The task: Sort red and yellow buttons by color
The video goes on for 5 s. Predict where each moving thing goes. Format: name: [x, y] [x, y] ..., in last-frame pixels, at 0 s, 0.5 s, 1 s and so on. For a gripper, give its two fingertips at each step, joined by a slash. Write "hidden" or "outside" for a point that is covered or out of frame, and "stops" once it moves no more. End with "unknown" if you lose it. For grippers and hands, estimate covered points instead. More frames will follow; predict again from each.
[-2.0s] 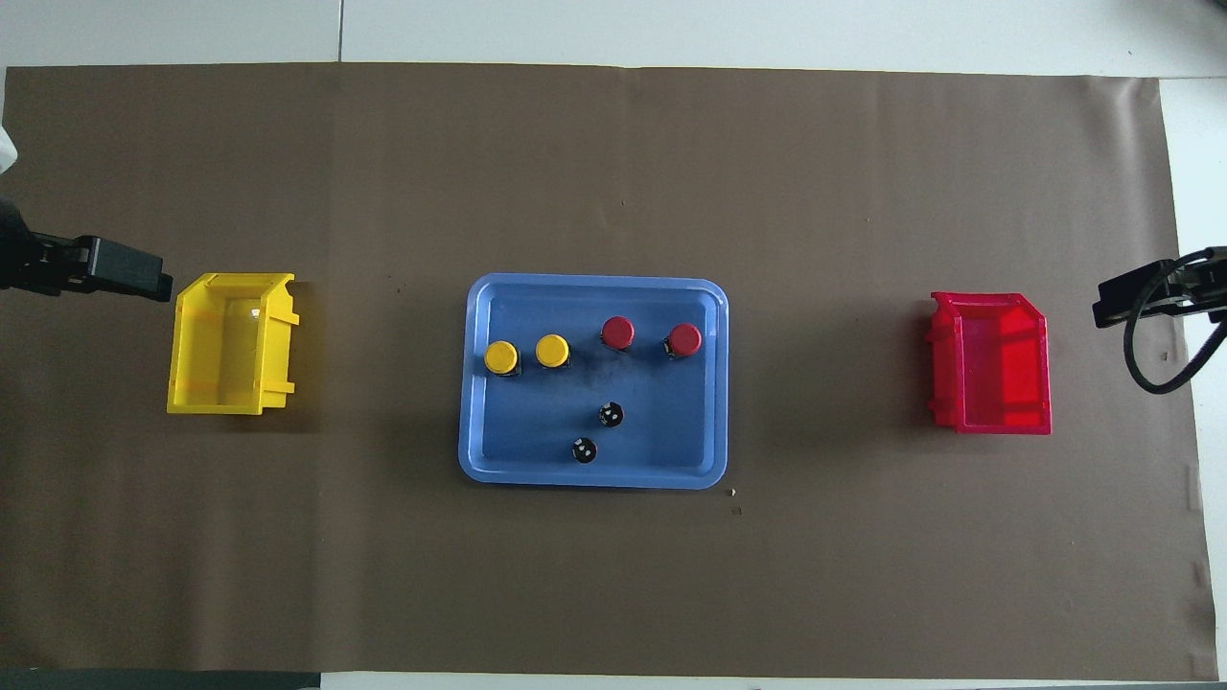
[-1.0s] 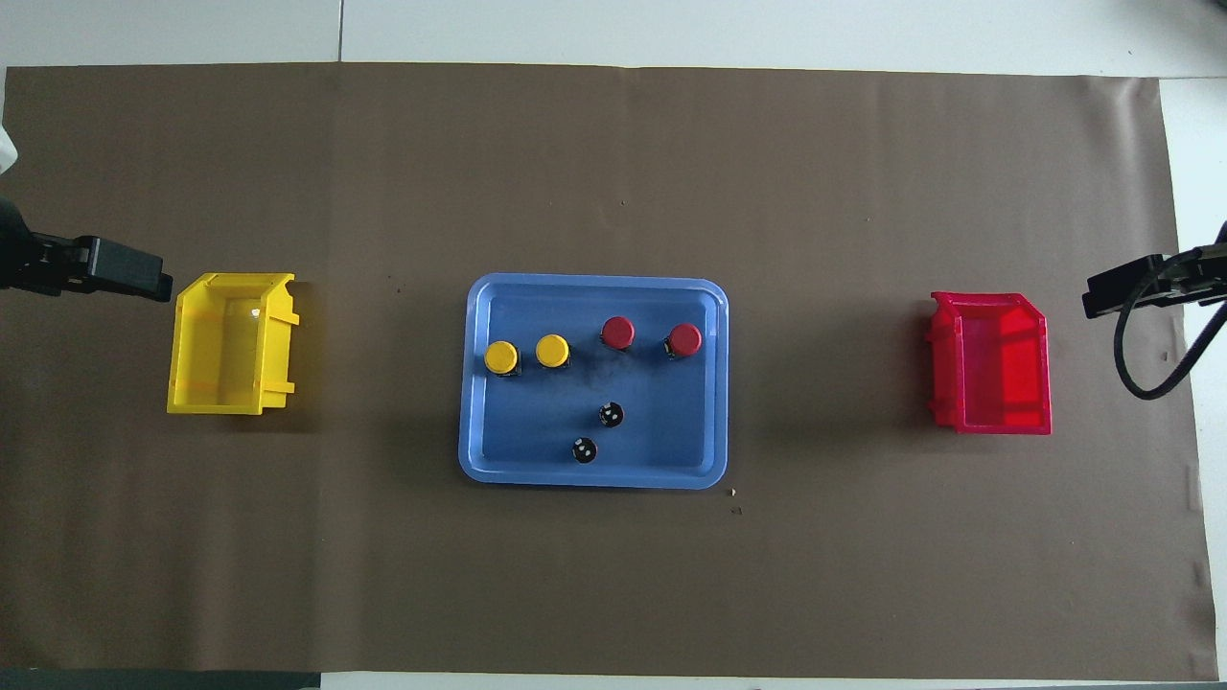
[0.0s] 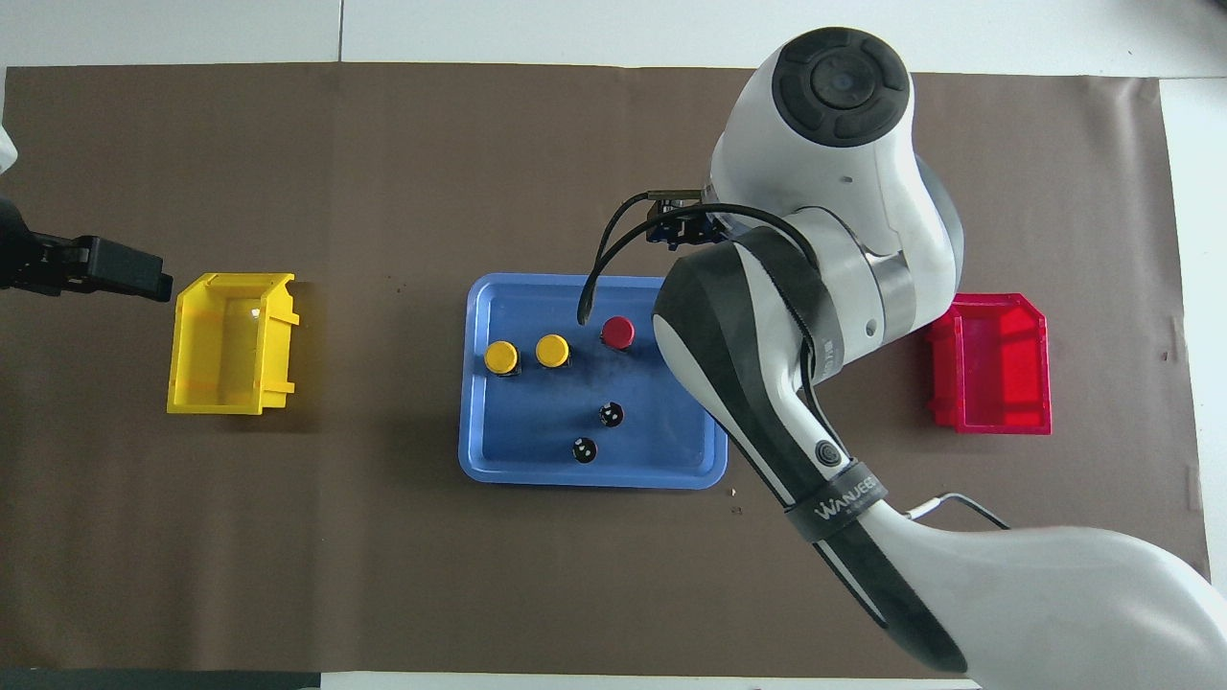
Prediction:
red button: hidden hidden hidden hidden hidden hidden hidden [1010, 362] [989, 375] stops
yellow button: [502, 357] [502, 357] [502, 357] [502, 357] [502, 357] [502, 357] [502, 357] [502, 357] [502, 357] [502, 357] [364, 344]
robot's left gripper: [160, 287]/[56, 283] [160, 287]/[56, 283] [160, 287]/[56, 283] [159, 288]/[55, 284] [156, 290]/[53, 289] [316, 295]/[224, 298] [472, 312]/[404, 320] [513, 336]/[458, 344] [522, 352]/[468, 359] [511, 348]/[480, 352] [370, 329]/[334, 331]
robot's right gripper: [754, 249]/[672, 245] [724, 295]/[653, 293] [716, 320]/[654, 320] [714, 334]/[666, 333] [706, 342]/[663, 342] [732, 311]/[699, 311] [1031, 316]/[995, 324] [1053, 355]/[1021, 363] [1019, 376]/[988, 382] [1020, 378]/[983, 386] [1086, 332]/[1009, 355]

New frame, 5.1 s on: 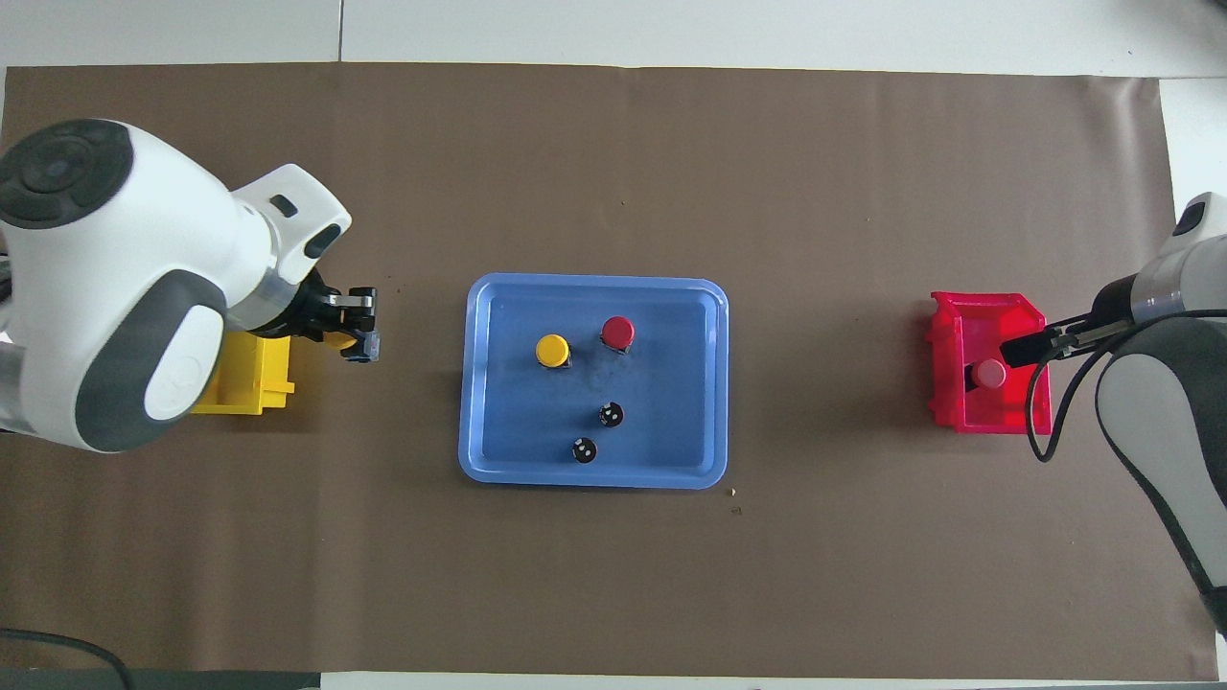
red button: [617, 333] [617, 333] hidden hidden hidden hidden hidden hidden [1031, 321] [1001, 333] [994, 337]
yellow button: [349, 343] [200, 357] [219, 365] [227, 371] [229, 373] [230, 374] [230, 374] hidden [230, 374] stops
yellow button: [552, 351] [552, 351] [552, 351] [552, 351] [552, 351] [552, 351] [552, 351] [552, 351] [552, 351] hidden [481, 318]
robot's left gripper: [336, 326]/[300, 328] [196, 346]/[160, 347] [218, 359]/[185, 359] [233, 365]/[201, 366] [222, 355]/[177, 356] [194, 310]/[107, 309] [333, 310]/[248, 313] [526, 334]/[451, 346] [567, 336]/[498, 351] [564, 342]/[525, 351] [513, 313]/[482, 322]
robot's right gripper: [1082, 323]/[1003, 346] [785, 285]/[700, 287] [667, 272]/[593, 271] [649, 303]/[584, 303] [644, 316]/[591, 317] [637, 328]/[598, 328] [684, 301]/[651, 302] [1015, 287]/[979, 294] [1060, 317]/[1028, 324] [1030, 326]/[1000, 334] [1015, 327]/[985, 334]

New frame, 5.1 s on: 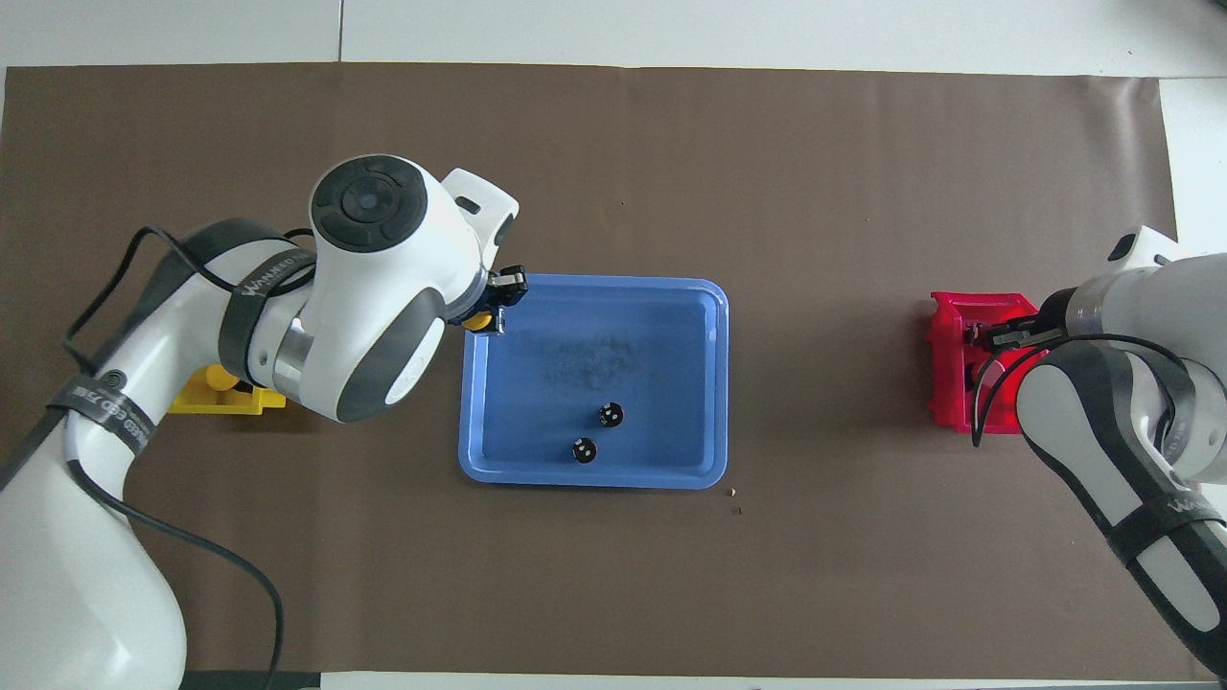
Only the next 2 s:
yellow button: [481, 318] [244, 283] [206, 296] [225, 312] [228, 316]
robot's left gripper: [490, 305]/[459, 314] [237, 266]/[200, 268] [203, 284]/[169, 284] [221, 303]/[189, 303] [231, 303]/[185, 302]
robot's right gripper: [1014, 327]/[985, 334] [1068, 303]/[996, 321] [1208, 275]/[1113, 290] outside/[1151, 294] outside/[1164, 294]

